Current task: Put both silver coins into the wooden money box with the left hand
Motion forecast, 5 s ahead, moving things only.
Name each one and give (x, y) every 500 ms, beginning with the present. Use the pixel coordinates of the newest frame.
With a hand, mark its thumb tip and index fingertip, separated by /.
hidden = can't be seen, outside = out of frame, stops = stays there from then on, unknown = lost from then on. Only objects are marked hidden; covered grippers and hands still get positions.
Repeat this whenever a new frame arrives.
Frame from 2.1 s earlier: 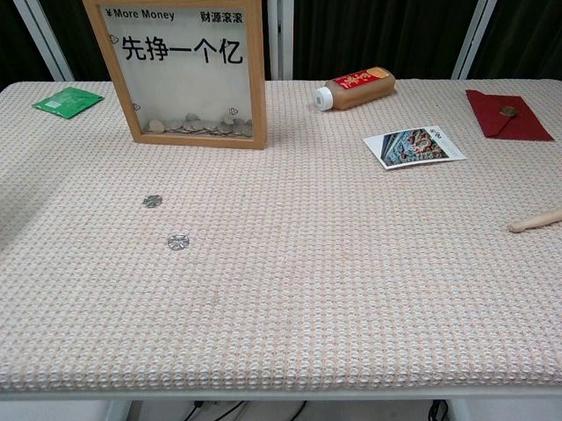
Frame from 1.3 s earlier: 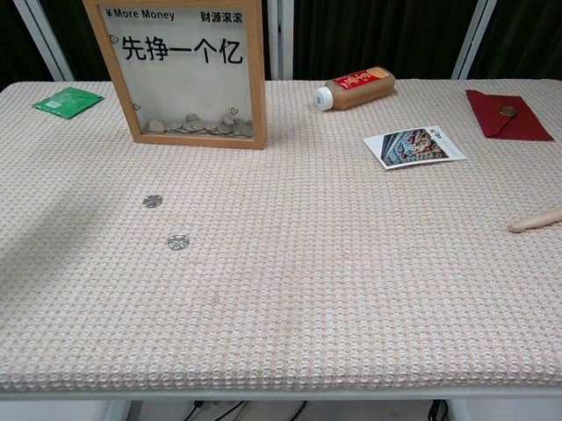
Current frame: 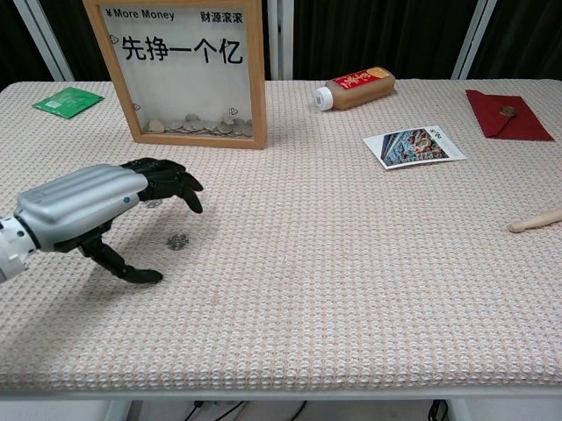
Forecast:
silver coin: (178, 242) (178, 242) (178, 242) (178, 242) (178, 241) (178, 239) (175, 240) (177, 245) (177, 244) (177, 240) (178, 230)
left robot hand: (161, 277)/(199, 211) (164, 268)/(194, 224) (165, 261)/(191, 231) (161, 260)/(184, 232) (163, 256)/(183, 237) (169, 251)/(186, 239) (179, 245)/(185, 240) (180, 246)/(187, 232) (179, 246)/(185, 233) (182, 242)/(182, 234) (180, 232)/(180, 227)

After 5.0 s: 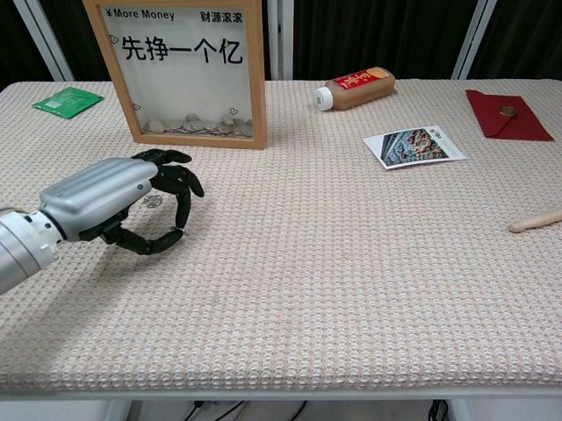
silver coin: (178, 230) (114, 127) hidden hidden hidden hidden hidden (182, 128) stops
left robot hand: (180, 232)/(180, 227) (115, 132)/(113, 124) outside outside outside outside outside outside outside (77, 204)/(111, 156) (100, 220)/(128, 176)

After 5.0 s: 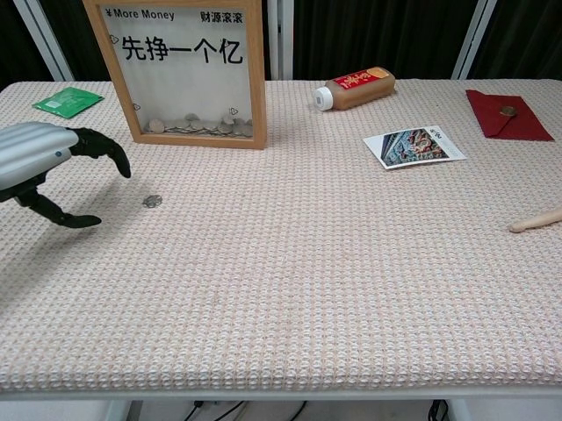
silver coin: (153, 202) (153, 202) (153, 202) (153, 202) (153, 199) (153, 196) (149, 202) (148, 198) (143, 185) (119, 150) hidden
left robot hand: (100, 220)/(128, 176) (122, 218)/(144, 181) (138, 217)/(155, 189) (140, 213)/(156, 196) (145, 209)/(158, 198) (148, 205)/(159, 197) (149, 204)/(156, 186) (148, 197)/(149, 191) (140, 185)/(143, 181) (115, 150)/(118, 145) outside

